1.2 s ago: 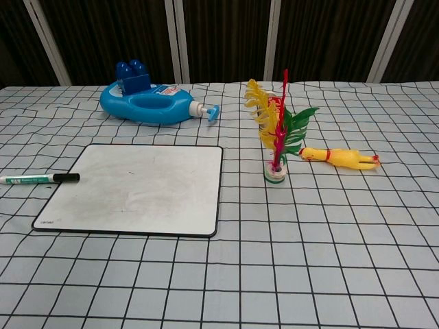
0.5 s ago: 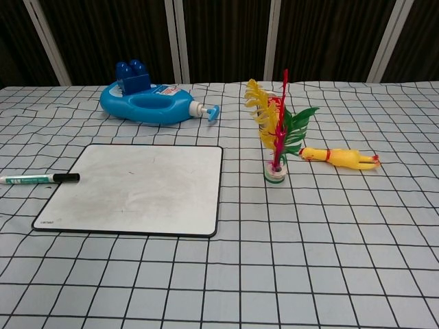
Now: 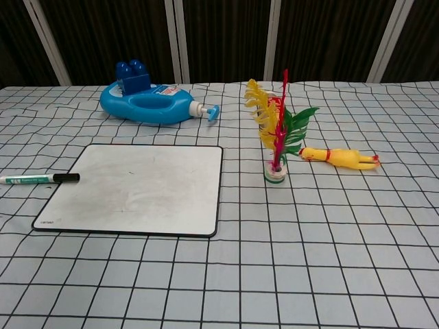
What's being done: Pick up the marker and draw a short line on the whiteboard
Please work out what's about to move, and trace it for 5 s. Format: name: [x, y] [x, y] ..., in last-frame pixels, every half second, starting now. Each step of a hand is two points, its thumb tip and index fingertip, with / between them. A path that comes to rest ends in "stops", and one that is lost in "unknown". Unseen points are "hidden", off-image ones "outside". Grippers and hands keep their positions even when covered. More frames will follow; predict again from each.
white and green marker with black cap: [38, 179] [38, 179] [38, 179] [40, 179] [42, 177] [53, 158] [98, 109] [165, 115] [178, 127] [177, 135] [171, 141]
grey robot hand with orange thumb: outside outside [21, 177]/[34, 160] [36, 182]/[46, 168] [41, 185]/[48, 172] [55, 163]/[59, 151] [100, 114]/[98, 99] [165, 120]/[162, 105] [179, 132]/[176, 118] [179, 140]/[176, 127] [171, 146]/[170, 133]

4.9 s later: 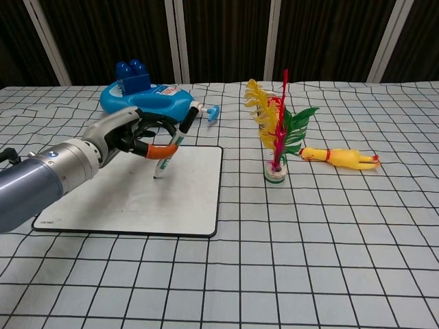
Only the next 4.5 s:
white and green marker with black cap: [175, 142] [153, 137] [158, 114] [164, 128] [165, 135] [161, 140] [154, 144] [129, 133] [80, 133] [47, 156]
grey robot hand with orange thumb: [176, 147]/[174, 134] [152, 142]/[152, 130] [160, 119]/[156, 105] [165, 132]/[162, 119] [166, 140]/[164, 127] [163, 144]/[161, 131] [155, 148]/[153, 136] [130, 139]/[127, 125] [81, 140]/[81, 125] [48, 162]/[54, 150]

